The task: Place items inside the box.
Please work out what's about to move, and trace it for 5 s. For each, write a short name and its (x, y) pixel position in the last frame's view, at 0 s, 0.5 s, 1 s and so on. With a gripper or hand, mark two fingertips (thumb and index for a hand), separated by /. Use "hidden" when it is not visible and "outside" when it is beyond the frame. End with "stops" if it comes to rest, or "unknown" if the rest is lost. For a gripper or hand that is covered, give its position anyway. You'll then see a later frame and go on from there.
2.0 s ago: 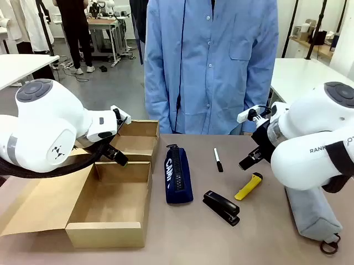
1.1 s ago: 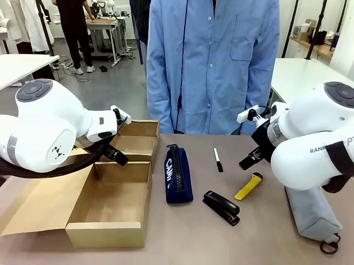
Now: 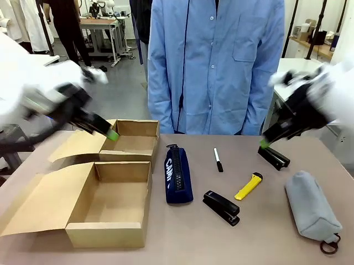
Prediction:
gray fabric pencil case: (313, 206) (313, 206) (313, 206) (313, 206) (313, 206) (313, 206) (313, 206) (302, 183) (261, 140) (213, 122) (165, 104)
hand on the left: outside outside outside outside outside outside outside outside (171, 130)/(164, 138) (166, 116)/(154, 125) (161, 102)/(144, 112)
hand on the right: outside outside outside outside (246, 114)/(242, 119) (290, 187)/(323, 198) (290, 200)/(321, 210) (294, 173)/(314, 178) (265, 129)/(278, 135) (233, 114)/(237, 123) (202, 99)/(197, 112)
robot's left gripper: (119, 141)/(100, 134) (7, 103)/(9, 116) outside outside stops
robot's right gripper: (284, 139)/(261, 146) outside outside outside outside outside outside outside outside outside outside

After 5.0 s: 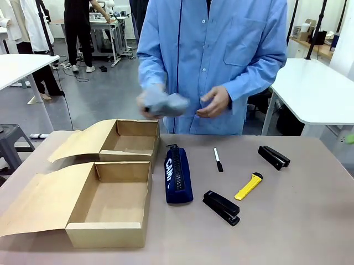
gray fabric pencil case: (165, 104) (128, 136) (129, 141) stops
hand on the left: (161, 102)/(144, 112) (136, 131)/(111, 142) (134, 144)/(113, 148) (139, 133)/(124, 134) outside outside outside outside outside (177, 119)/(174, 124) (213, 156)/(214, 167)
hand on the right: (202, 99)/(197, 112) (232, 134)/(236, 140) outside outside outside (228, 138)/(232, 144) (228, 138)/(232, 144) outside outside outside outside
robot's right gripper: outside (337, 146)/(313, 144) (331, 150)/(308, 150) (292, 151)/(273, 157) (291, 150)/(272, 155) (290, 152)/(268, 153) (289, 153)/(267, 153) (283, 151)/(266, 156) (285, 152)/(267, 158) (275, 158)/(273, 159) (278, 157)/(271, 159)

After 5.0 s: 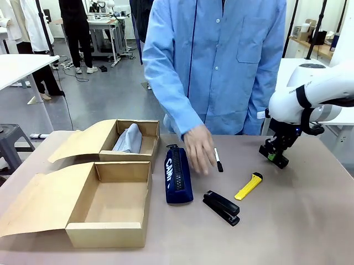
black stapler: (274, 157) (299, 161) (343, 180) (341, 174) (301, 157) (267, 158) (198, 171) (166, 175) (134, 179) (124, 187) (128, 196)
black stapler: (221, 208) (222, 208) (217, 193) (190, 133) (141, 125) (143, 138) (145, 144) hidden hidden hidden hidden
hand on the left: (213, 156)/(214, 167) (231, 198)/(220, 210) (217, 186)/(217, 195) (198, 133)/(186, 134) (147, 128)/(132, 126) (149, 137)/(136, 138) (152, 143)/(138, 147) outside outside outside outside
robot's right gripper: (278, 157)/(271, 159) (305, 159)/(294, 159) outside/(350, 179) outside/(343, 177) (307, 163)/(294, 158) (275, 164)/(263, 159) (202, 176)/(190, 173) (202, 177)/(190, 174) (142, 177)/(129, 175) (124, 193)/(110, 193) (129, 194)/(115, 194)

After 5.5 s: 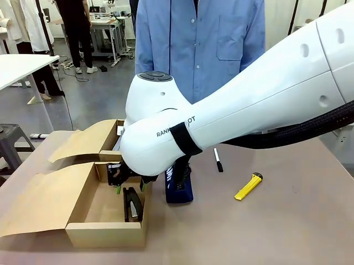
white marker with black cap: (218, 160) (218, 160) (218, 160) (202, 142) (186, 124) (152, 113) (152, 137) hidden hidden hidden hidden
hand on the left: outside outside outside outside outside (152, 109)/(151, 113) (159, 126)/(156, 130) (167, 115)/(165, 120) outside outside outside
hand on the right: outside outside (214, 160)/(221, 161) (207, 142)/(213, 145) (200, 123)/(205, 128) (211, 119)/(212, 124) (232, 135)/(236, 139) outside outside outside (225, 125)/(228, 129)
robot's right gripper: (140, 191)/(118, 193) (142, 187)/(112, 189) (160, 162)/(129, 157) (268, 137)/(244, 113) outside (353, 216)/outside outside outside outside (322, 190)/(319, 172) (290, 181)/(273, 169)

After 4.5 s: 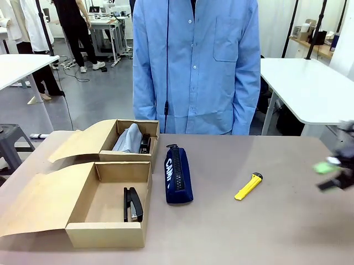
yellow utility knife: (248, 186) (248, 186) (248, 186) (247, 186) (231, 162) (198, 113) (171, 109) (122, 119) (119, 132) (117, 136) hidden
hand on the left: outside outside outside outside outside (184, 110)/(184, 118) (165, 105)/(163, 110) (119, 113)/(115, 117) (119, 129)/(114, 136) (121, 135)/(115, 140) (129, 136)/(117, 145)
hand on the right: outside (225, 125)/(228, 129) (235, 152)/(240, 161) (238, 168)/(241, 182) (227, 153)/(226, 167) (201, 106)/(196, 113) (191, 103)/(188, 108) outside outside outside outside
robot's right gripper: (322, 190)/(319, 172) (290, 181)/(273, 169) (303, 181)/(279, 168) outside outside outside (314, 174)/(288, 154) (217, 163)/(190, 155) (218, 168)/(189, 163) (192, 172)/(163, 171) (192, 168)/(165, 168)

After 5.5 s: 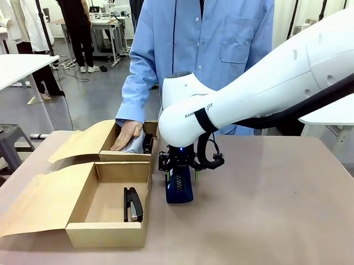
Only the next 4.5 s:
navy pencil case with white lettering: (178, 175) (178, 175) (179, 175) (184, 177) (208, 187) (231, 206) (144, 185) (174, 169) (208, 177) (235, 192)
cardboard box with hinged lid: (111, 144) (111, 144) (111, 144) (111, 144) (111, 144) (111, 144) (111, 144) (111, 144) (119, 140) (129, 135)
hand on the left: (136, 137)/(119, 150) (140, 110)/(126, 125) outside outside outside outside outside (103, 109)/(107, 118) (114, 98)/(113, 106) (128, 86)/(121, 91)
hand on the right: outside outside outside outside outside outside outside (88, 131)/(81, 150) (102, 123)/(92, 139) (119, 112)/(106, 125)
robot's right gripper: (195, 179)/(170, 179) (191, 182)/(174, 182) (187, 182)/(174, 182) (182, 180)/(180, 180) (213, 191)/(210, 191) (230, 209)/(227, 208) (139, 182)/(137, 182) (168, 168)/(166, 167) (213, 181)/(210, 180) (213, 181)/(210, 180)

